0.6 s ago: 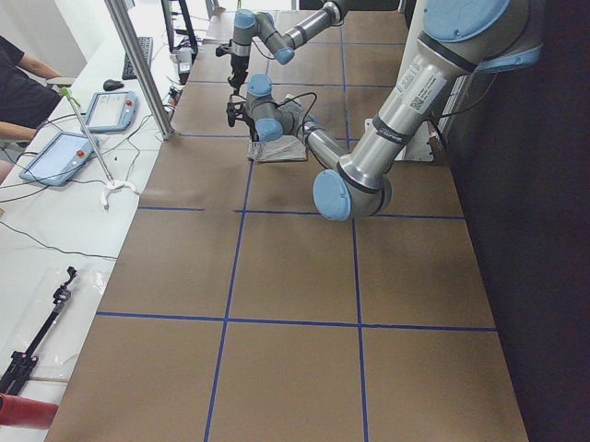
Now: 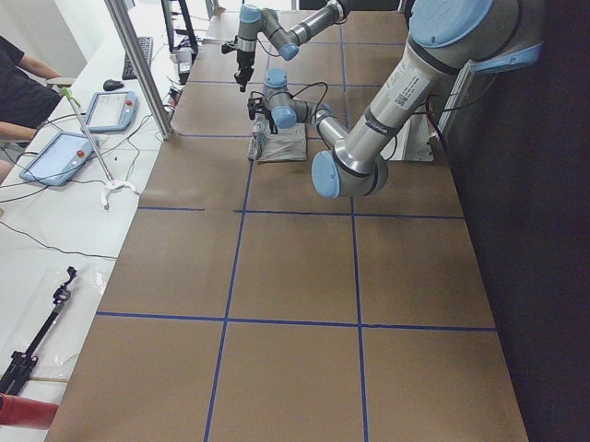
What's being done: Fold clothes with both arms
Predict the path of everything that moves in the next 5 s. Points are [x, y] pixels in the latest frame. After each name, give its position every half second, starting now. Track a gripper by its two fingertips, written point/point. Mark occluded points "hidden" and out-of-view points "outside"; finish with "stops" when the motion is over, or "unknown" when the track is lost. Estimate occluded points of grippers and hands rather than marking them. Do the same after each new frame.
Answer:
robot's left gripper: [273, 134]/[273, 134] [257, 138]/[257, 138] [232, 138]/[232, 138] [223, 153]/[223, 152] [213, 192]/[213, 192] [209, 246]/[209, 246] [227, 303]/[231, 293] [255, 337]/[264, 303] [274, 335]/[280, 301] [270, 313]/[281, 282] [270, 305]/[281, 275]
robot's right gripper: [244, 94]/[244, 94] [248, 91]/[248, 91] [249, 90]/[249, 90] [251, 71]/[251, 71] [255, 39]/[255, 39] [268, 21]/[268, 21] [278, 17]/[278, 15] [288, 20]/[287, 13] stops

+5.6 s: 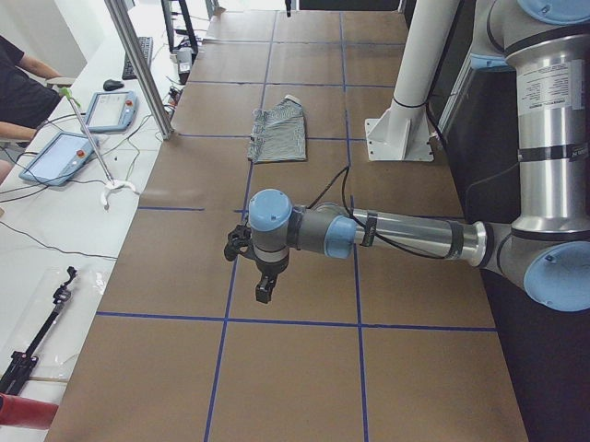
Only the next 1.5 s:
robot's left gripper: [267, 298]/[279, 269] [262, 293]/[275, 265] [260, 285]/[274, 257] [259, 283]/[273, 255]

